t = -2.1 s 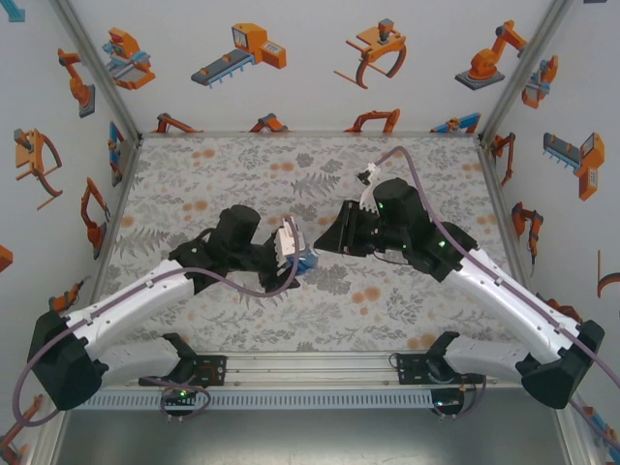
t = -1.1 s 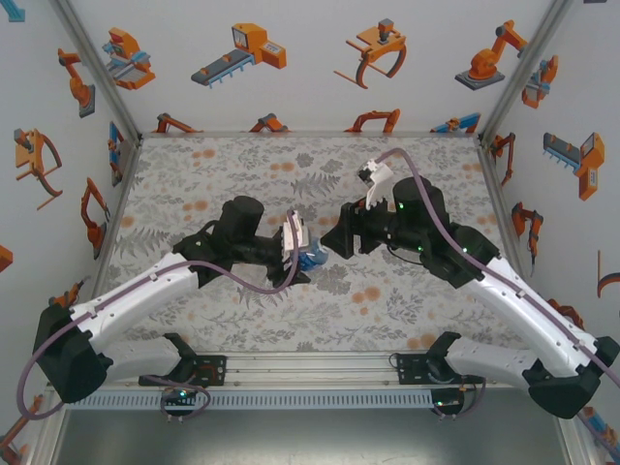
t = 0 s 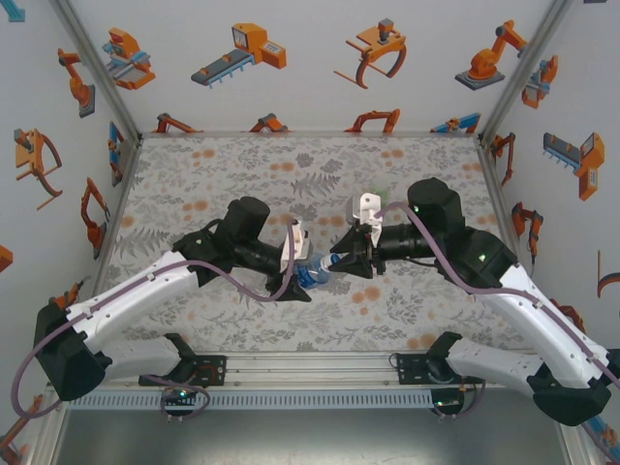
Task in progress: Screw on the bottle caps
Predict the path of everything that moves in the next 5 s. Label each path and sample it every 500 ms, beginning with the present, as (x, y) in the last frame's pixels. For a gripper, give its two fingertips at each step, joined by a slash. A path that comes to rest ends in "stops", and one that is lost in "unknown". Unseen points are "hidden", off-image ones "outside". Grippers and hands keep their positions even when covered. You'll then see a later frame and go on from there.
blue-labelled water bottle: (311, 272) (309, 268) (310, 260) (313, 262) (315, 265) (316, 268) (315, 269) (314, 265) (314, 259) (316, 255) (313, 265)
blue and white bottle cap: (332, 260) (329, 256) (326, 243) hidden (330, 254) (333, 257) (333, 258) (331, 253) (330, 245) (329, 241) (333, 252)
robot's left gripper: (322, 269)/(318, 292) (320, 264)/(318, 287) (316, 252)/(318, 274) (321, 251)/(322, 273) (326, 260)/(324, 283) (328, 267)/(323, 290) (327, 267)/(322, 290) (325, 262)/(322, 285) (320, 249)/(323, 271) (321, 248)/(324, 270) (322, 261)/(321, 284)
robot's right gripper: (324, 258)/(325, 242) (320, 245)/(324, 233) (330, 220)/(339, 223) (327, 216)/(342, 220) (318, 237)/(328, 219) (322, 256)/(326, 233) (323, 254)/(326, 235) (321, 247)/(325, 235) (336, 222)/(344, 225) (331, 218)/(344, 220) (328, 246)/(336, 226)

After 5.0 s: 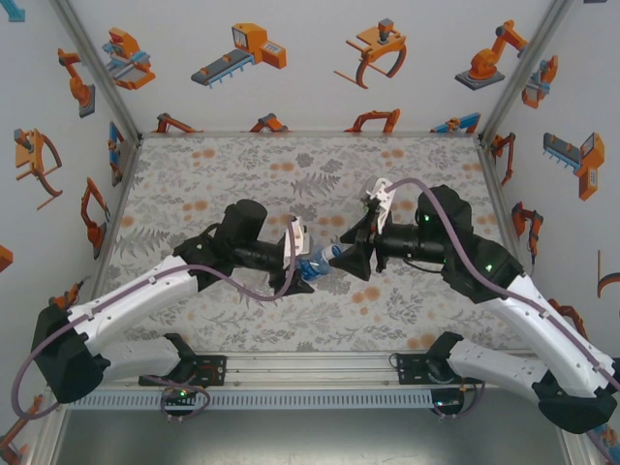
blue-labelled water bottle: (313, 265) (310, 275) (310, 272) (309, 268) (310, 265) (312, 261) (311, 270) (308, 278) (308, 274) (310, 265) (311, 261)
blue and white bottle cap: (333, 252) (328, 264) (328, 260) (328, 256) (328, 252) (328, 247) (328, 258) (327, 268) (327, 262) (327, 252) (328, 247)
robot's left gripper: (322, 260)/(321, 283) (320, 274)/(315, 297) (320, 275)/(315, 298) (319, 274)/(315, 296) (315, 256)/(318, 277) (317, 251)/(320, 272) (319, 267)/(317, 290) (319, 279)/(312, 302) (320, 278)/(313, 301) (317, 261)/(317, 284) (317, 255)/(320, 277)
robot's right gripper: (328, 245)/(337, 226) (328, 269)/(328, 247) (325, 266)/(325, 248) (323, 256)/(325, 243) (332, 226)/(341, 228) (330, 219)/(342, 222) (327, 244)/(334, 225) (326, 270)/(325, 248) (323, 266)/(322, 253) (324, 236)/(330, 230) (333, 225)/(341, 228)

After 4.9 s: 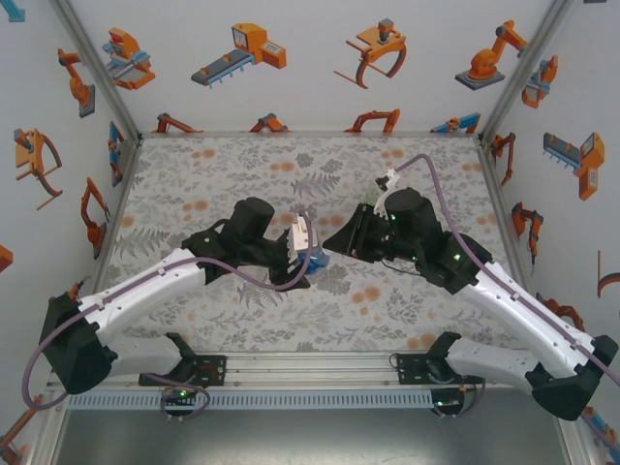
blue-labelled water bottle: (311, 261) (312, 265) (312, 271) (312, 276) (314, 271) (316, 254) (318, 254) (318, 266) (318, 277) (317, 270) (314, 256)
blue and white bottle cap: (327, 246) (328, 251) (330, 258) (331, 263) (330, 256) (332, 236) hidden (333, 256) (334, 263) (332, 256) (329, 240)
robot's left gripper: (318, 256)/(320, 277) (320, 255)/(321, 276) (326, 274)/(320, 295) (326, 279)/(319, 300) (326, 273)/(322, 294) (322, 245)/(328, 266) (323, 246)/(328, 267) (331, 263)/(328, 286) (333, 281)/(325, 303) (332, 280)/(325, 302) (319, 245)/(324, 267)
robot's right gripper: (333, 225)/(341, 229) (327, 224)/(337, 223) (320, 255)/(323, 233) (321, 262)/(322, 247) (320, 239)/(326, 231) (336, 214)/(345, 218) (332, 214)/(342, 216) (326, 237)/(334, 220) (327, 264)/(328, 245) (324, 255)/(327, 241) (330, 218)/(339, 218)

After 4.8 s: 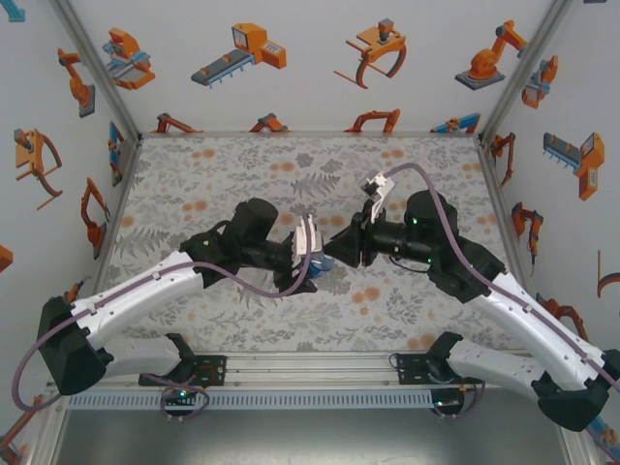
blue-labelled water bottle: (317, 264) (311, 248) (322, 233) (334, 217) (344, 203) stops
blue and white bottle cap: (330, 249) (328, 231) hidden hidden hidden hidden hidden (343, 189) stops
robot's left gripper: (325, 258)/(326, 281) (312, 238)/(321, 259) (286, 214)/(308, 247) (226, 204)/(259, 216) (222, 214)/(255, 223) (222, 219)/(255, 229) (233, 231)/(265, 239) (247, 236)/(274, 243) (255, 249)/(276, 255) (258, 253)/(275, 257) (263, 242)/(281, 247)
robot's right gripper: (324, 230)/(330, 223) (329, 212)/(338, 216) (333, 214)/(343, 216) (344, 192)/(356, 191) (341, 179)/(352, 178) (334, 182)/(351, 178) (336, 170)/(356, 166) (349, 182)/(369, 181) (360, 193)/(380, 193) (360, 196)/(380, 196) (338, 202)/(356, 202)

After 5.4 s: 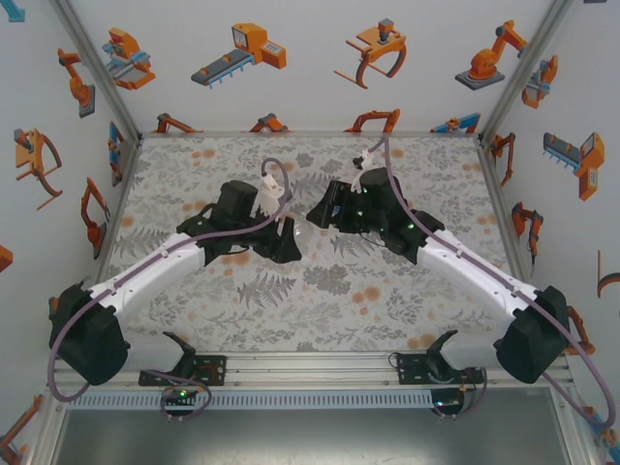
clear plastic bottle: (293, 238) (295, 233) (295, 231) (295, 231) (295, 231) (295, 231) (294, 231) (294, 232) (292, 228) (285, 225) (270, 228)
robot's left gripper: (291, 232)/(304, 239) (300, 222)/(313, 231) (298, 218)/(312, 226) (298, 222)/(311, 228) (296, 224)/(310, 230) (295, 224)/(309, 230) (296, 227)/(308, 232) (298, 228)/(308, 232) (290, 227)/(302, 231) (280, 224)/(292, 227) (262, 228)/(275, 232)
robot's right gripper: (315, 199)/(333, 203) (298, 204)/(317, 214) (298, 205)/(311, 213) (298, 207)/(311, 215) (294, 205)/(307, 212) (294, 205)/(307, 212) (294, 204)/(307, 211) (294, 203)/(307, 209) (315, 193)/(339, 203) (328, 215)/(355, 220) (312, 249)/(335, 248)

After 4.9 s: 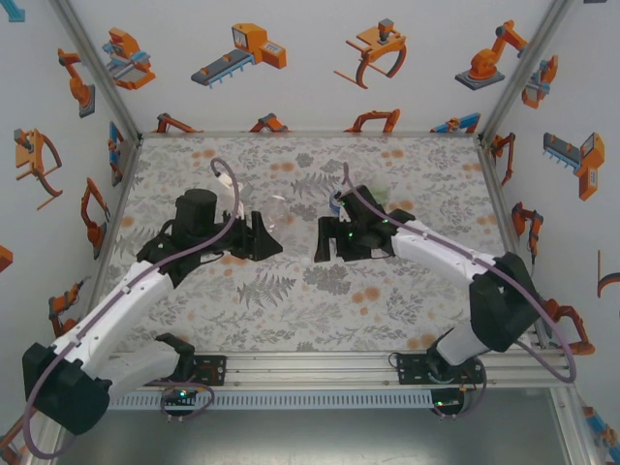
clear plastic bottle: (273, 226) (258, 236) (251, 244) stops
robot's left gripper: (266, 226)/(279, 230) (248, 239)/(262, 243) (244, 246)/(259, 250) stops
robot's right gripper: (318, 243)/(341, 243) (300, 250)/(317, 247) (292, 250)/(308, 246) (298, 251)/(310, 248) (298, 250)/(310, 247) (293, 246)/(305, 243) (294, 247)/(306, 244) (294, 250)/(307, 246) (294, 253)/(307, 249) (295, 255)/(306, 251) (295, 251)/(310, 246)

